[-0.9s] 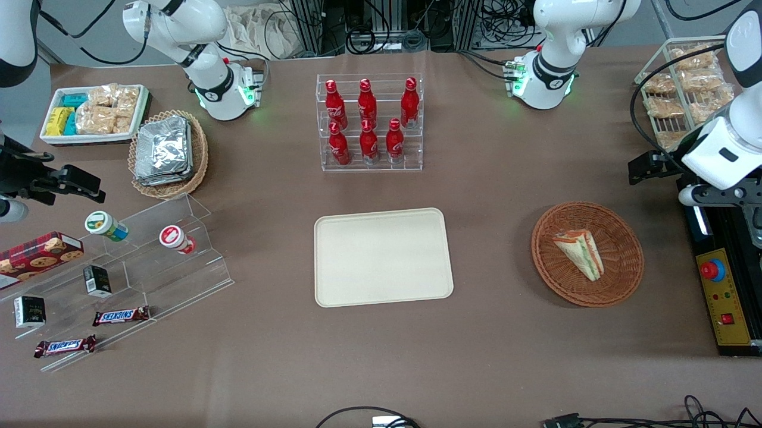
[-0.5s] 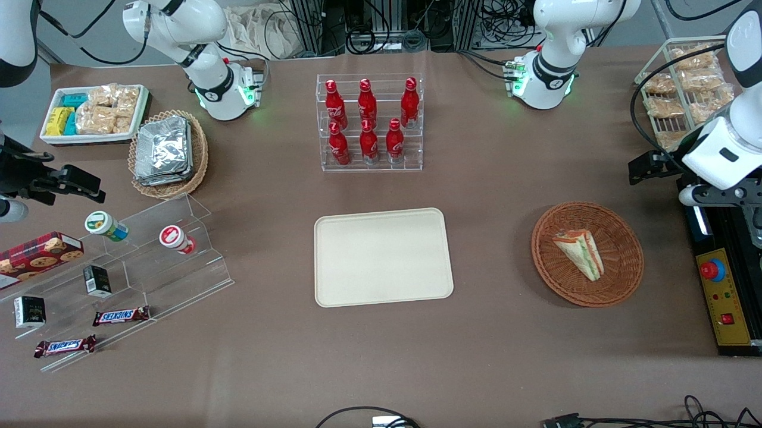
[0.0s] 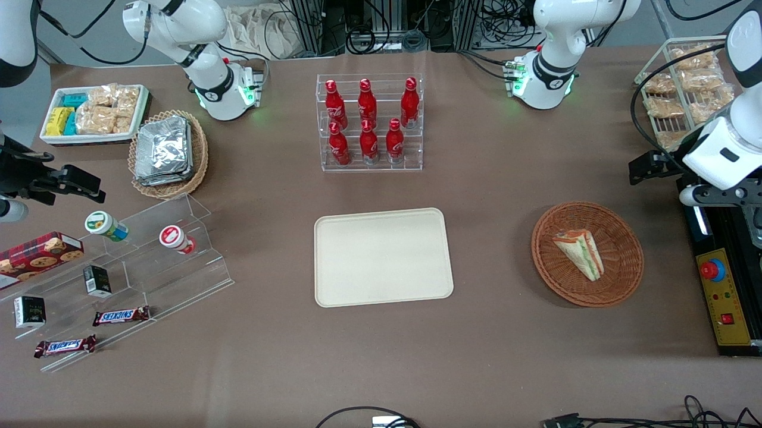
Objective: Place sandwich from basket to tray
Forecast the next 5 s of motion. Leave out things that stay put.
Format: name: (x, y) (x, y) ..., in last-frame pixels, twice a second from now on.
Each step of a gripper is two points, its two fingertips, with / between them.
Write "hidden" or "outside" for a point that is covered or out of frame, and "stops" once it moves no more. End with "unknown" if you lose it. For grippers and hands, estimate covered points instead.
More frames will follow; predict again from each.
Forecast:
triangular sandwich: (580, 253) (580, 253) (580, 253) (580, 253) (580, 253) (580, 253) (580, 253) (585, 253) (570, 245) (535, 241) (487, 240)
gripper: (633, 180)/(682, 180) (627, 188)/(673, 187) (607, 218)/(647, 210) (592, 252)/(624, 242) (574, 260)/(603, 246) (567, 261)/(594, 246) (571, 257)/(586, 249) (589, 253)/(596, 250) (590, 246)/(597, 245) (515, 242)/(522, 241) (471, 240)/(477, 240)

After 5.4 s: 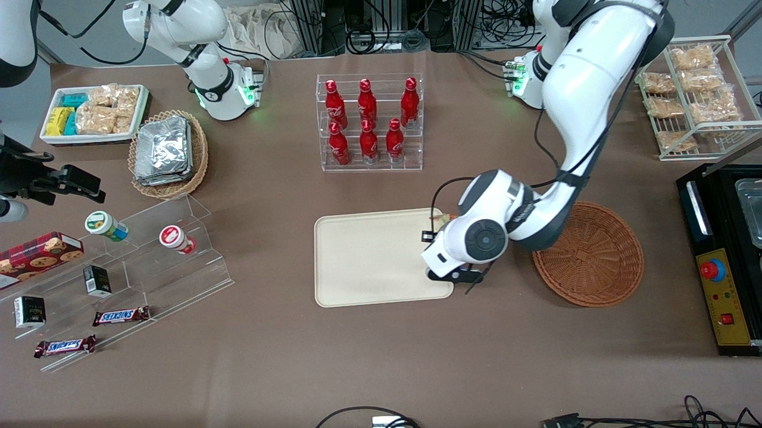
triangular sandwich: (446, 239) (431, 251) stops
gripper: (438, 238)/(444, 238) (426, 245)/(432, 246) (425, 250)/(441, 250) (451, 267)/(486, 264) (541, 240)/(582, 228) (607, 194)/(655, 185) (617, 186)/(664, 179) (615, 181)/(664, 178) (631, 177)/(681, 177) (627, 173)/(675, 175) (625, 174)/(673, 176)

